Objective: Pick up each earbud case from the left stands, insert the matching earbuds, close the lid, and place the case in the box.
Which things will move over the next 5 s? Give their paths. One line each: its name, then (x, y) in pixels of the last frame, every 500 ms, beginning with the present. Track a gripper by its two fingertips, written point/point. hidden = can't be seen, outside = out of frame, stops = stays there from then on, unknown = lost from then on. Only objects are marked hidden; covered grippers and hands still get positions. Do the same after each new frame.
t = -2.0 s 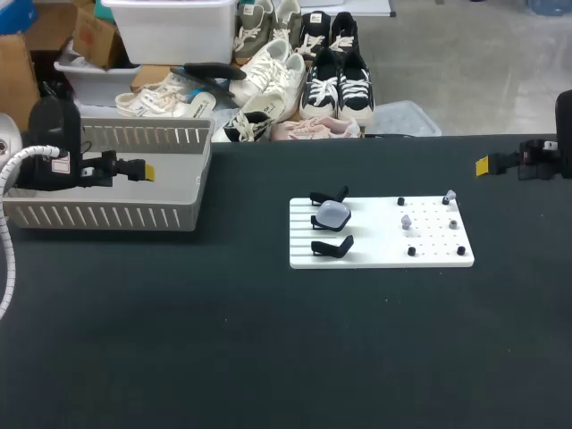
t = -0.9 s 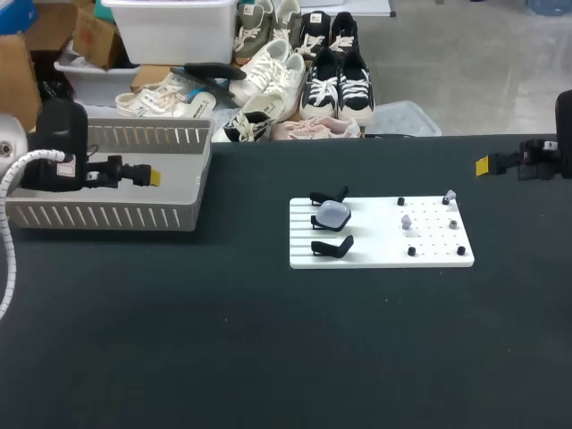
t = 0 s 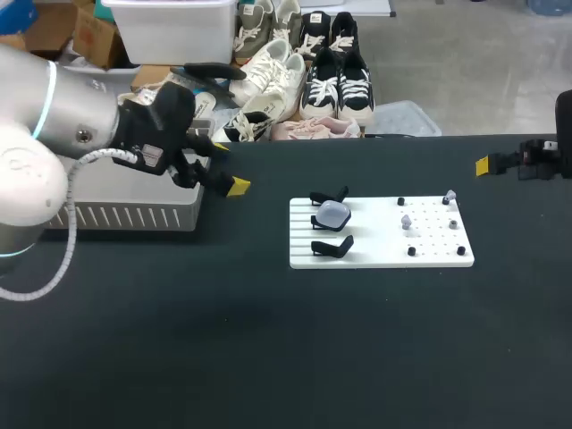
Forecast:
lavender earbud case: (333, 214) (333, 214) (333, 214) (333, 214) (333, 214) (333, 214) (333, 213) (333, 211) (324, 186) (317, 184) (313, 186)
robot's left gripper: (226, 156)/(244, 187) (265, 167)/(272, 203) (290, 183)/(293, 218) (302, 195)/(301, 227) (309, 199)/(310, 219) (316, 203)/(316, 225) (323, 205)/(323, 223) (327, 208)/(327, 220) (319, 190)/(319, 199) (312, 176)/(310, 187) (306, 187)/(305, 200)

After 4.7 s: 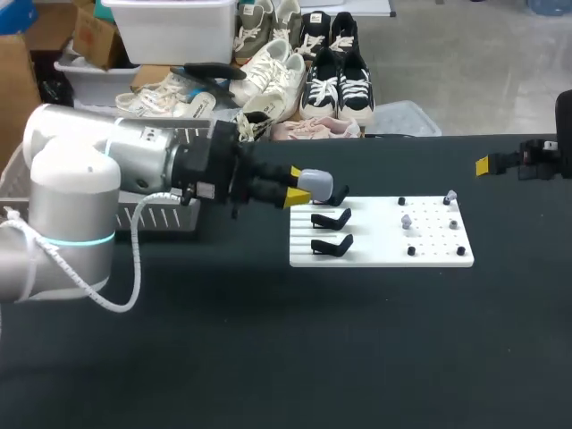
lavender earbud case: (315, 185) (312, 187) (312, 190) (321, 197) (329, 199) stops
robot's left gripper: (311, 184)/(309, 195) (305, 188)/(305, 200) (304, 189)/(304, 202) (316, 197)/(316, 210) (326, 196)/(326, 210) stops
robot's right gripper: (480, 170)/(519, 173) (480, 170)/(519, 173) (480, 170)/(519, 173) (479, 170)/(518, 174) (442, 192)/(478, 180) (399, 202)/(436, 182) (357, 213)/(396, 190) (339, 210)/(378, 186) (335, 206)/(376, 182) (336, 206)/(377, 182) (335, 201)/(377, 179)

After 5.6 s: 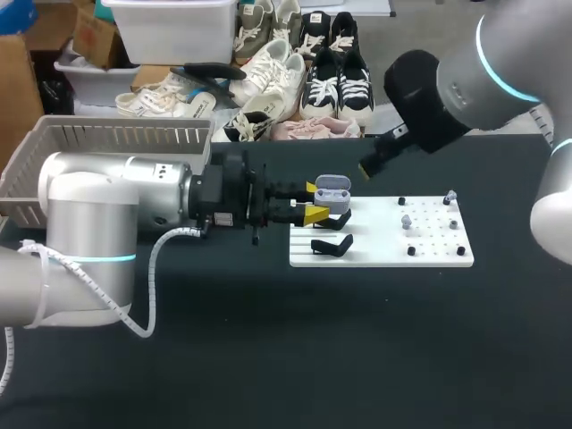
robot's right gripper: (366, 171)/(410, 145) (418, 181)/(468, 154) (433, 190)/(480, 166) (446, 196)/(471, 183) (452, 197)/(473, 186) (445, 199)/(465, 188) (443, 200)/(462, 190) (445, 200)/(463, 192) (447, 200)/(462, 193) (451, 199)/(458, 196) (453, 190)/(460, 186)

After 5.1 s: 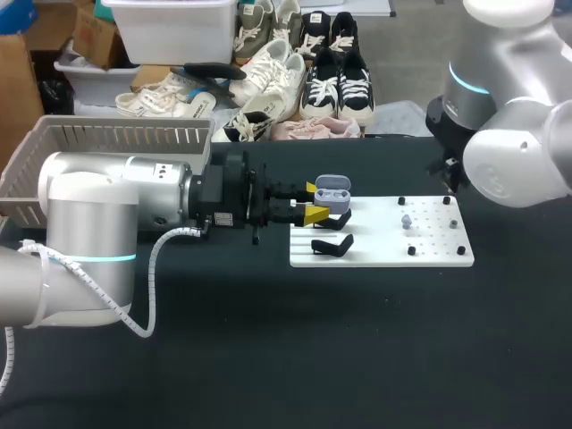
lavender earbud: hidden hidden hidden (457, 198) (462, 210) (465, 208) (457, 181) (405, 170) (381, 163) (379, 163) (368, 172)
robot's right gripper: (455, 187)/(461, 184) (453, 196)/(461, 193) (450, 202)/(458, 199) (454, 201)/(463, 199) (460, 210)/(469, 212) (462, 208)/(471, 210) (454, 181)/(463, 183) (402, 169)/(413, 171) (374, 163)/(385, 163) (377, 162)/(387, 162) (367, 171)/(378, 171)

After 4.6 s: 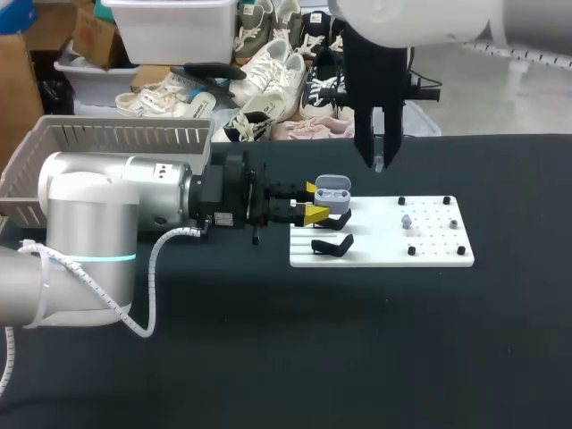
lavender earbud: (379, 164) (364, 174) (345, 181) (337, 181) (339, 185) (342, 185) (341, 185) (341, 186) stops
robot's right gripper: (375, 163)/(386, 164) (361, 175)/(372, 175) (344, 182)/(354, 182) (335, 180)/(345, 180) (337, 184)/(347, 184) (340, 186)/(350, 187) (340, 187)/(349, 187) (339, 189)/(348, 190) (339, 191)/(349, 191) (339, 188)/(348, 188) (337, 195)/(347, 195)

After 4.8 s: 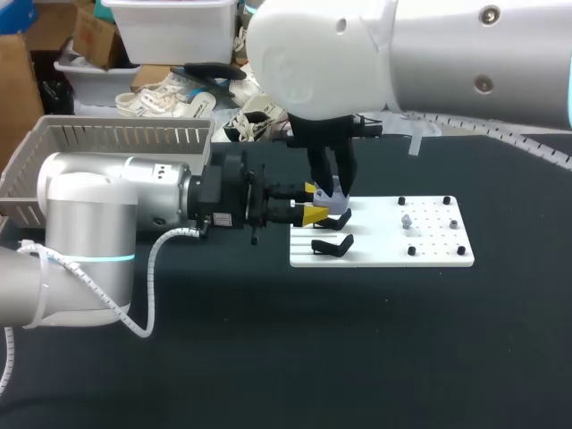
lavender earbud: (337, 188) (339, 189) (342, 180) (345, 171) (343, 177) (342, 180) (341, 182) (340, 185) (338, 188) stops
robot's right gripper: (336, 193)/(345, 193) (338, 198)/(348, 197) (342, 184)/(351, 185) (344, 171)/(353, 173) (343, 176)/(351, 180) (339, 179)/(347, 183) (344, 177)/(350, 182) (339, 183)/(346, 188) stops

